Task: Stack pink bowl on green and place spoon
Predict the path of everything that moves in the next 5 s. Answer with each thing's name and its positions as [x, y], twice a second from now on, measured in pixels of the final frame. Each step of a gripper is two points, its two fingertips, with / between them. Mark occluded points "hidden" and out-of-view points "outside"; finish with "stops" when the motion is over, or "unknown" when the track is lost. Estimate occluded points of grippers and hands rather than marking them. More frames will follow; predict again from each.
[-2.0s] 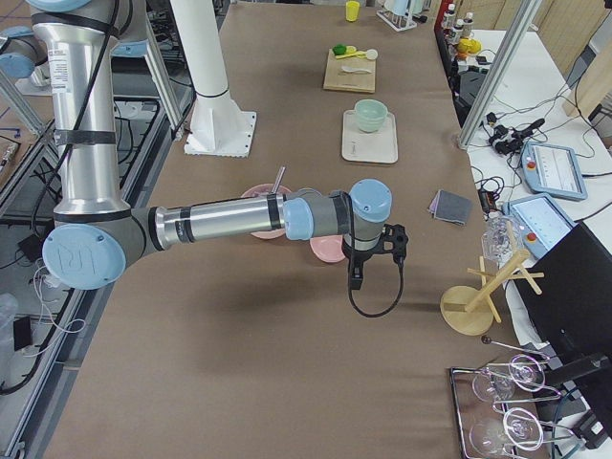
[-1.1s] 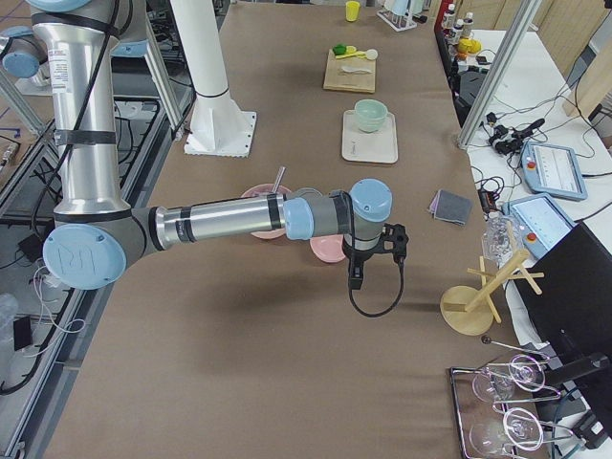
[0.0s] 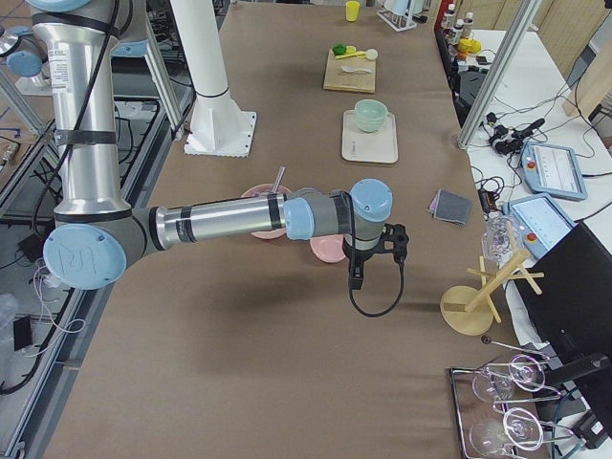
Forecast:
robot's left gripper: outside/[355, 1] outside/[355, 1] outside/[355, 1] outside/[355, 1] outside/[355, 0] outside outside/[364, 5] [372, 2]/[366, 9] stops
robot's right gripper: [353, 253]/[353, 284] [353, 253]/[353, 284] [353, 253]/[353, 283] [353, 252]/[353, 283] [353, 252]/[353, 283] [357, 245]/[358, 276] [357, 229]/[359, 257] [339, 234]/[340, 261] [331, 245]/[332, 271] [329, 253]/[330, 267] [329, 258]/[329, 259]

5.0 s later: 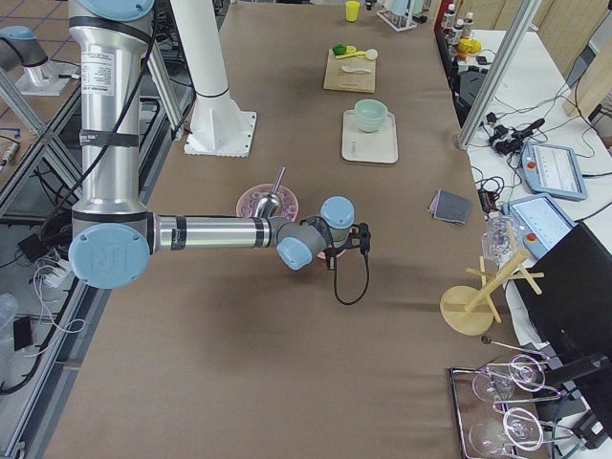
small pink bowl: [331, 243] [349, 216] [366, 191] [379, 173] [385, 157] [387, 151] [387, 148] [387, 143] [384, 126] [381, 117] [378, 108]
white spoon: [356, 70] [356, 70] [356, 70] [356, 70] [356, 70] [356, 70] [356, 70] [356, 69] [361, 62] [362, 59] [364, 56]
robot's left gripper: [372, 5]/[367, 12] [374, 11]/[370, 18] [370, 32]/[369, 39] [365, 51]/[365, 60] [360, 60]/[360, 69] [359, 66]/[358, 75] [358, 71]/[358, 74] [359, 70]/[358, 72] [363, 63]/[363, 65] stops
robot's right gripper: [329, 258]/[329, 259] [346, 232]/[346, 233] [364, 205]/[364, 206] [377, 187]/[377, 188] [384, 171]/[384, 172] [385, 164]/[385, 165] [386, 162]/[385, 163] [386, 156]/[386, 157] [384, 138]/[384, 139] [382, 121]/[382, 122] [377, 114]/[377, 115]

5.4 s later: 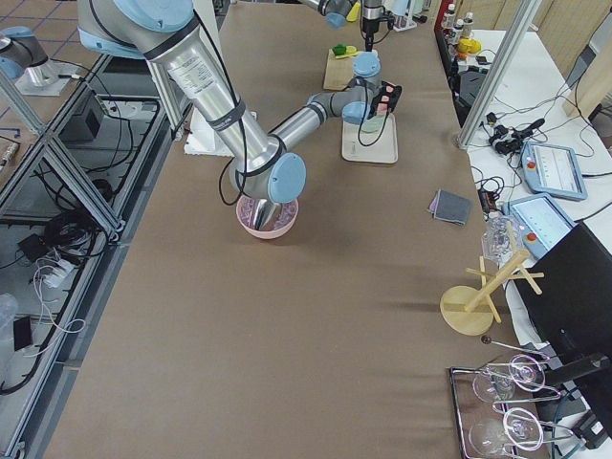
white spoon: [365, 54] [365, 54] [365, 54] [365, 54] [365, 54] [365, 54] [365, 54] [366, 55] [371, 59] [376, 64] [381, 79]
robot's left gripper: [366, 60]/[366, 62] [366, 60]/[366, 62] [366, 61]/[366, 62] [366, 61]/[366, 62] [366, 61]/[366, 63] [366, 61]/[366, 63] [366, 61]/[366, 63] [366, 61]/[366, 63] [370, 61]/[370, 63] [376, 69]/[376, 70] [383, 89]/[383, 90]
robot's right gripper: [374, 113]/[374, 114] [371, 113]/[370, 114] [366, 112]/[365, 113] [364, 114]/[363, 115] [364, 112]/[363, 113] [363, 112]/[363, 113] [362, 113]/[361, 114] [365, 111]/[361, 117] [370, 103]/[360, 121] [376, 100]/[365, 119] [376, 112]/[368, 133]

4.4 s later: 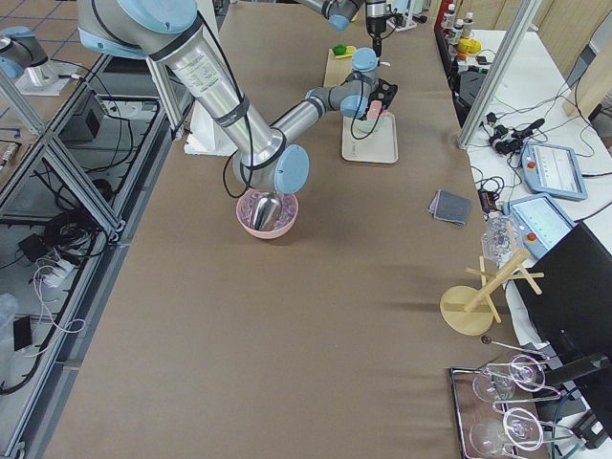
white spoon: [375, 62] [380, 77] [384, 88] hidden hidden [383, 108] stops
robot's left gripper: [376, 67]/[376, 68] [383, 87]/[382, 88] [384, 95]/[384, 96] [384, 90]/[382, 95] [392, 53]/[389, 62] [387, 18]/[384, 30] [378, 7]/[374, 18] [365, 3]/[362, 12] [357, 1]/[354, 10] outside/[347, 5] outside/[347, 5]
robot's right gripper: [375, 100]/[365, 119] [376, 111]/[367, 131] [376, 117]/[368, 139] [382, 125]/[374, 147] [390, 166]/[387, 189] [376, 247]/[383, 271] [357, 306]/[365, 338] [354, 307]/[360, 340] [350, 297]/[354, 330] stops

